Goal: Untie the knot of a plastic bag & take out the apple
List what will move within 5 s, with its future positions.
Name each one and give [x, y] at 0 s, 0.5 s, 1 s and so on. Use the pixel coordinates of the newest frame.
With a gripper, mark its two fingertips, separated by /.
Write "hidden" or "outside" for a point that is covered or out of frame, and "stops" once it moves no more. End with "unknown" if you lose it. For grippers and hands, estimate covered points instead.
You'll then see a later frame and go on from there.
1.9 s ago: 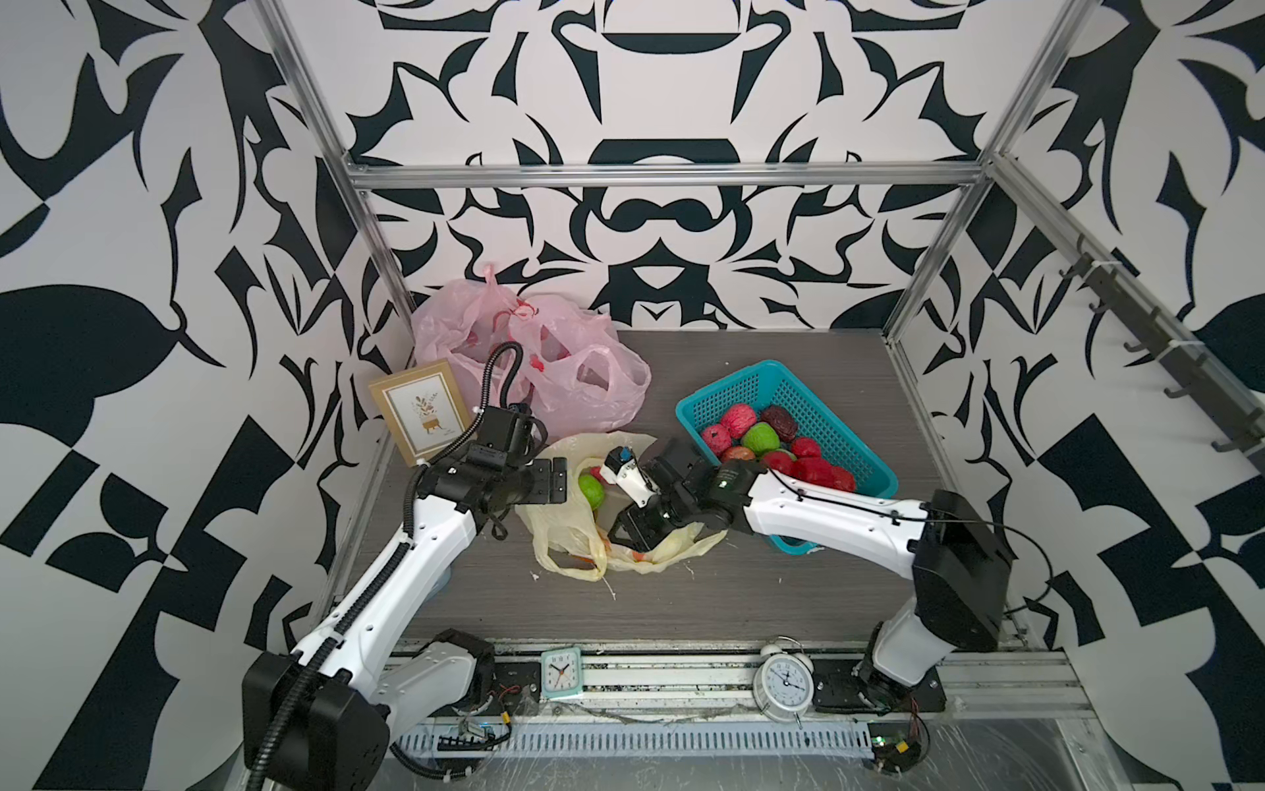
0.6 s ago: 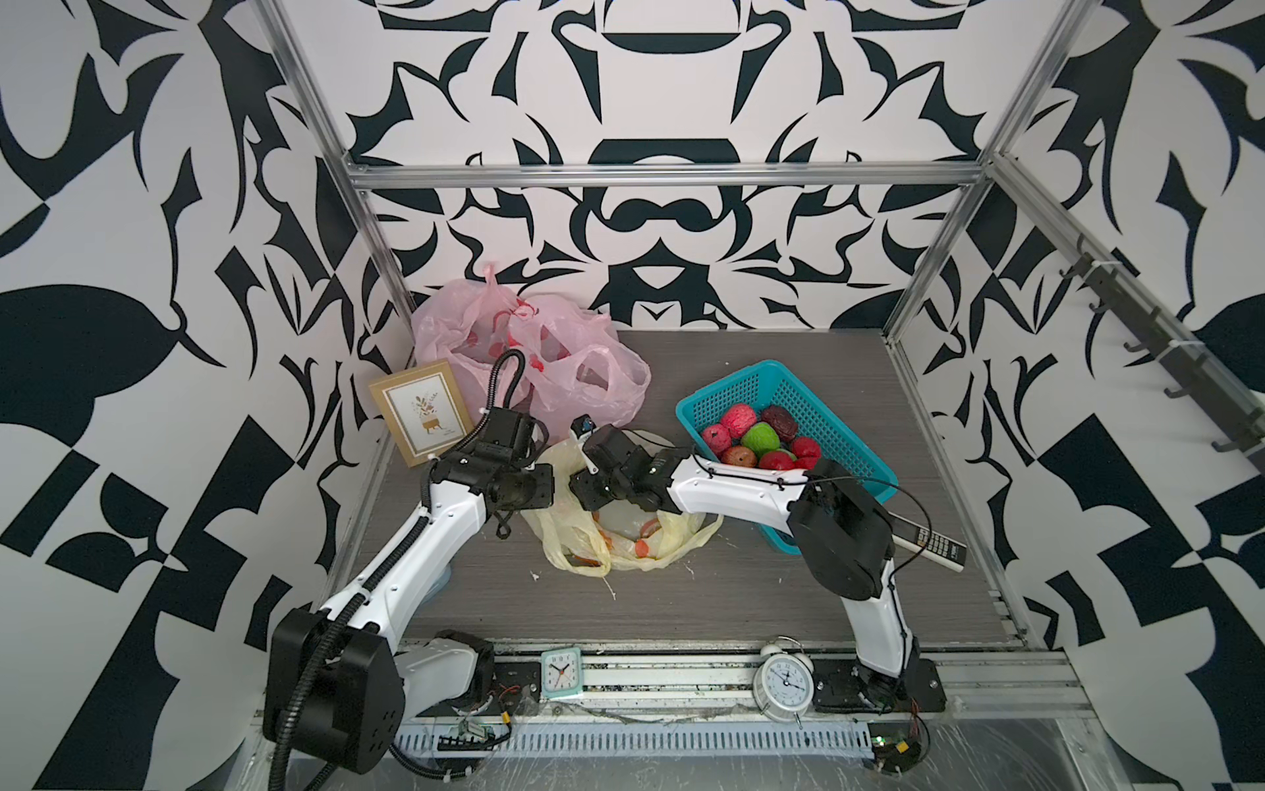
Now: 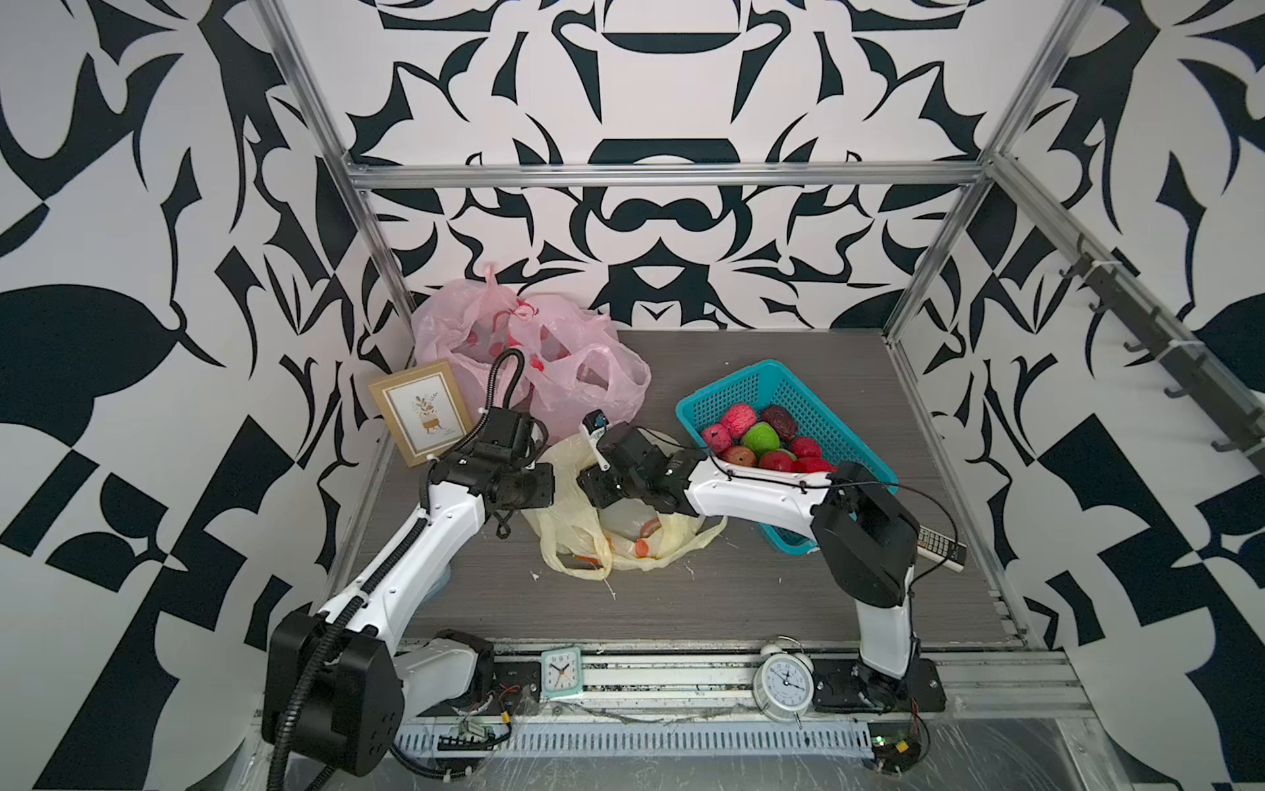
pale yellow plastic bag: [615, 504] [615, 504] [615, 504] [615, 502] [615, 503] [620, 509] [624, 532] stops
green apple: hidden hidden hidden hidden hidden [604, 482] [642, 508] [650, 509] [657, 517] [657, 529] [653, 532]
left gripper: [555, 500]/[553, 469] [555, 500]/[553, 469] [555, 500]/[553, 469] [555, 500]/[553, 469] [555, 500]/[553, 468] [555, 494]/[554, 461] [554, 479]/[555, 442] [584, 504]/[588, 469] [611, 529]/[617, 495] [600, 527]/[604, 494] [587, 521]/[589, 488]
right gripper: [591, 504]/[577, 477] [599, 502]/[585, 473] [587, 507]/[573, 478] [577, 515]/[563, 487] [587, 515]/[573, 487] [607, 503]/[590, 475] [648, 526]/[624, 508] [646, 519]/[627, 497] [645, 517]/[630, 491] [648, 528]/[632, 504] [651, 535]/[633, 513]

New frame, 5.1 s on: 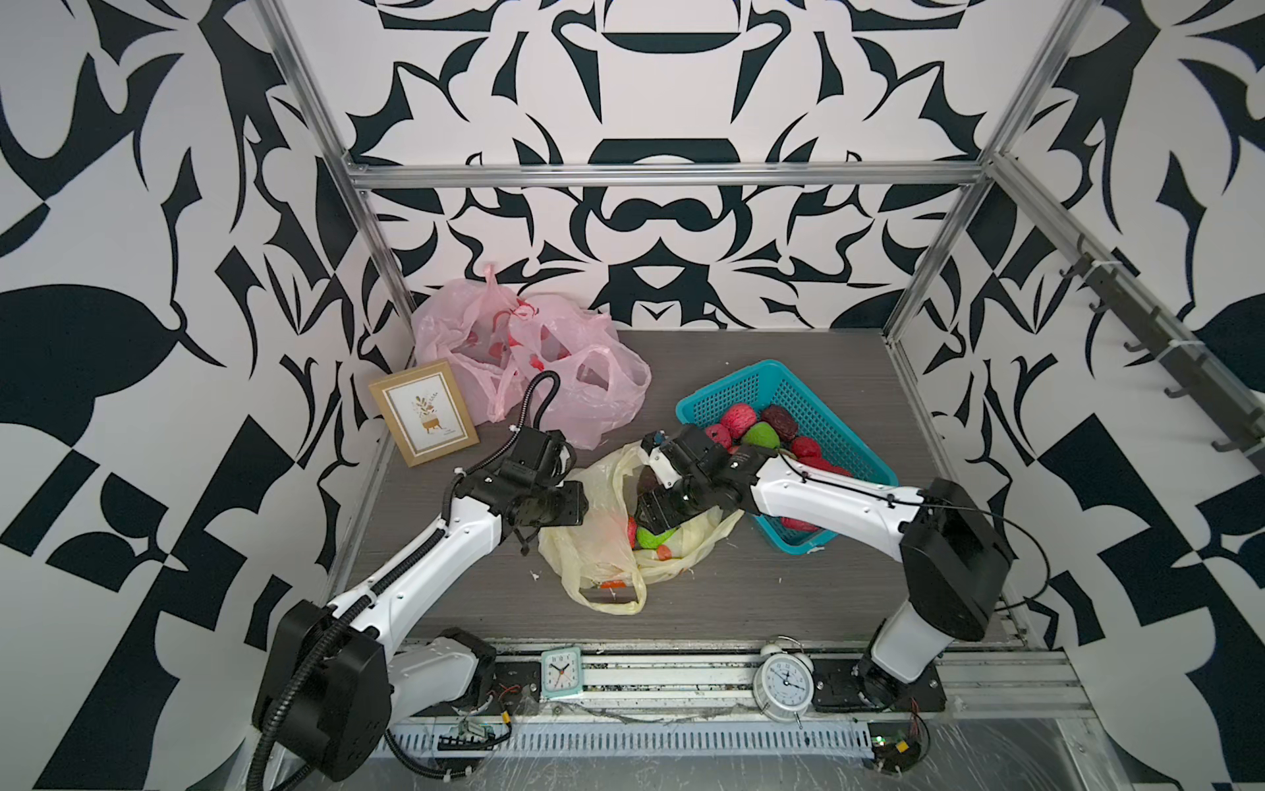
green apple: [652, 532] [652, 532] hidden hidden [706, 451] hidden hidden [806, 433] [800, 434] stops
left gripper: [583, 520]/[585, 486] [579, 508]/[581, 474] [582, 507]/[584, 472] [585, 503]/[588, 467] [588, 497]/[594, 462] [619, 508]/[629, 474] [647, 512]/[658, 480] [661, 510]/[671, 478] stops
right gripper: [654, 536]/[636, 514] [665, 533]/[647, 509] [653, 544]/[635, 518] [671, 524]/[654, 497] [708, 484]/[692, 455] [776, 473]/[767, 440] [802, 457]/[799, 424] [798, 441]/[796, 409] stops

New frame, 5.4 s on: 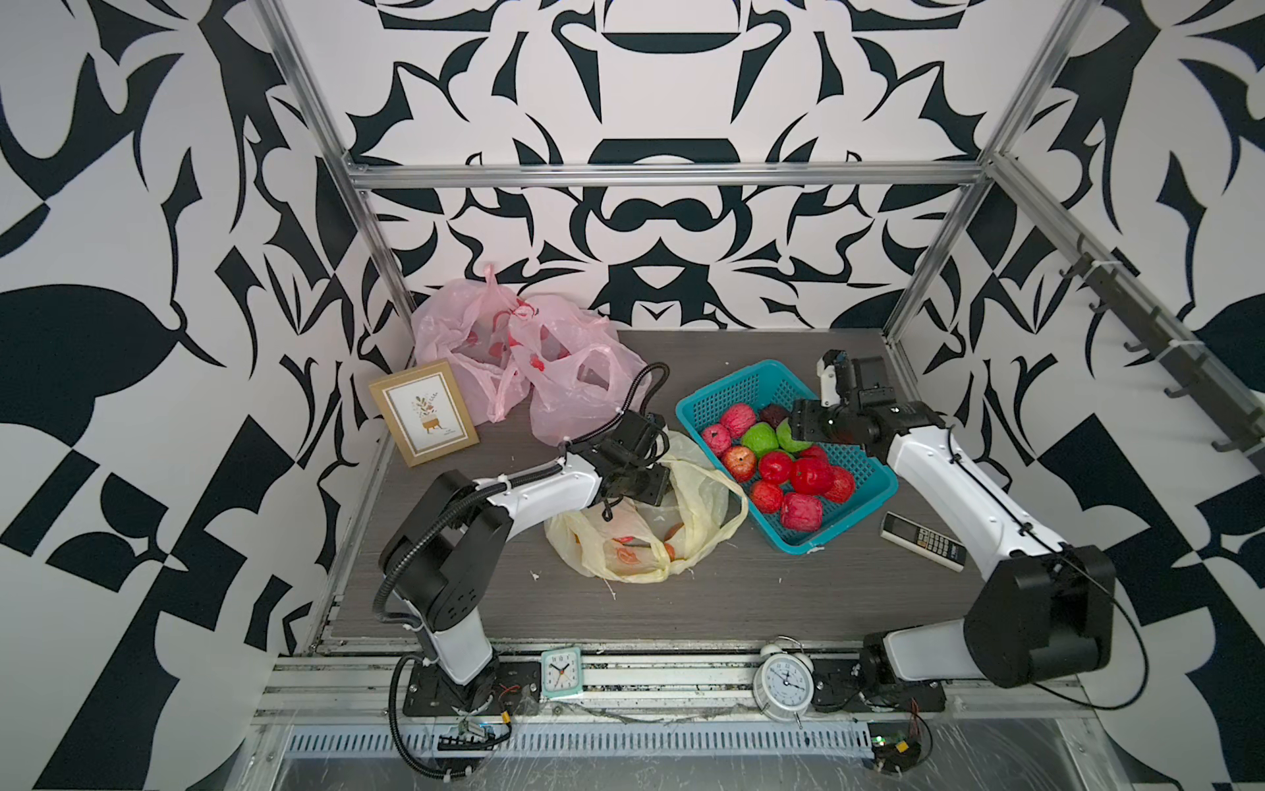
dark maroon apple: hidden [652, 484] [653, 488] [679, 449] [711, 402] [734, 407] [742, 421] stops
left gripper: [660, 502]/[670, 473] [650, 509]/[663, 475] [643, 516]/[660, 477] [664, 478]/[678, 436] [698, 428]/[712, 392] [725, 429]/[742, 395] [716, 435]/[733, 401] [686, 429]/[703, 394] [656, 423]/[672, 386] [594, 462]/[603, 424] [573, 492]/[576, 455]
right gripper: [793, 437]/[795, 403] [789, 439]/[790, 403] [785, 439]/[785, 403] [785, 438]/[785, 402] [787, 442]/[788, 406] [787, 446]/[789, 411] [769, 460]/[765, 426] [738, 483]/[725, 450] [708, 505]/[685, 474] [675, 546]/[651, 518] [654, 564]/[633, 538]

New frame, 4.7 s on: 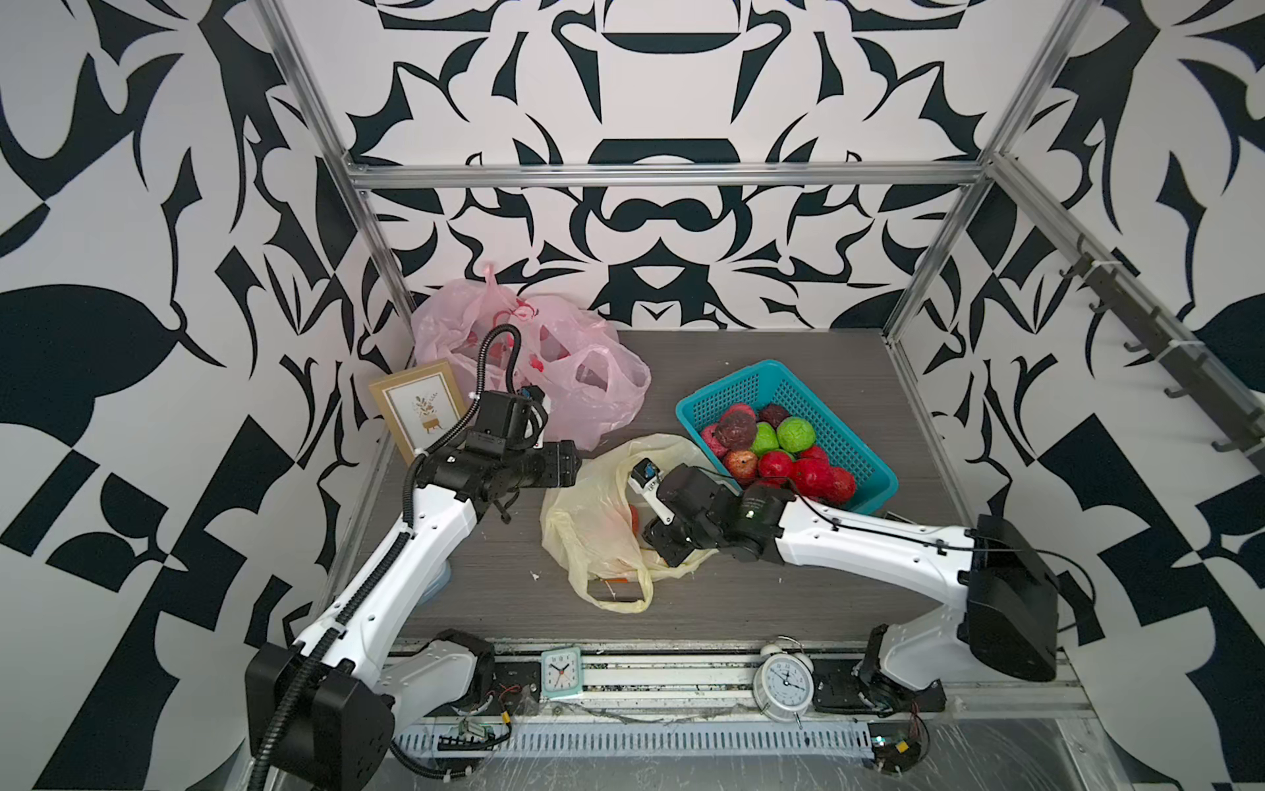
pinkish red apple: [623, 522] [623, 518] hidden hidden hidden [629, 489] [662, 510] [783, 384] hidden [763, 395] [763, 395]
left gripper: [573, 483]/[577, 445] [573, 496]/[575, 461] [574, 495]/[576, 459] [575, 494]/[577, 457] [577, 491]/[578, 454] [579, 486]/[579, 449] [577, 471]/[577, 433] [575, 473]/[579, 433] [575, 475]/[579, 435] [559, 469]/[559, 428] [537, 473]/[530, 435]
right gripper: [666, 562]/[642, 534] [648, 566]/[629, 540] [627, 553]/[608, 527] [606, 541]/[586, 515] [620, 527]/[599, 503] [640, 516]/[618, 495] [678, 532]/[658, 516] [777, 417]/[771, 384] [771, 415]/[767, 386] [772, 411]/[770, 379] [797, 436]/[793, 401]

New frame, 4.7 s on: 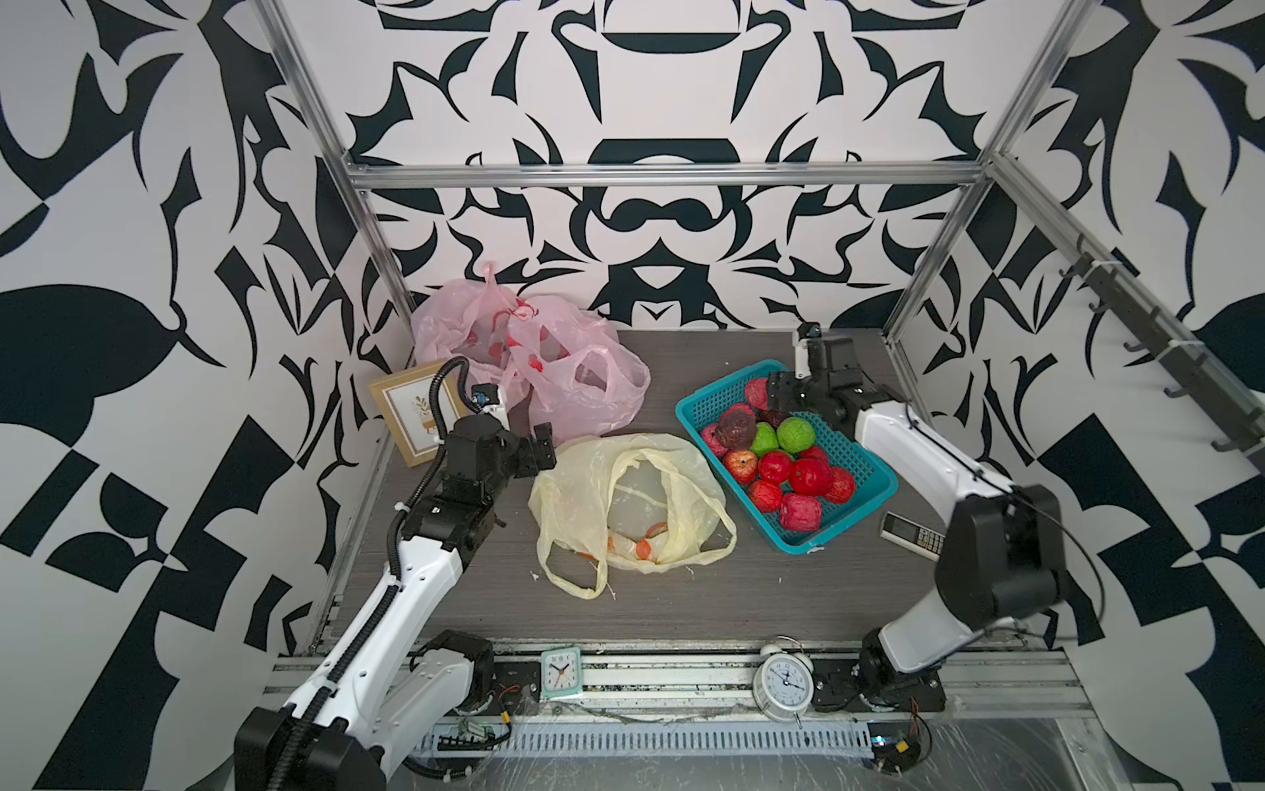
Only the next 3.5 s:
left gripper: [551, 467]/[550, 425] [526, 479]/[517, 443] [536, 486]/[531, 449] [544, 492]/[542, 455] [549, 496]/[547, 458] [547, 492]/[545, 456] stops
right gripper: [773, 409]/[771, 376] [814, 458]/[810, 421] [811, 475]/[807, 442] [803, 483]/[800, 452] stops

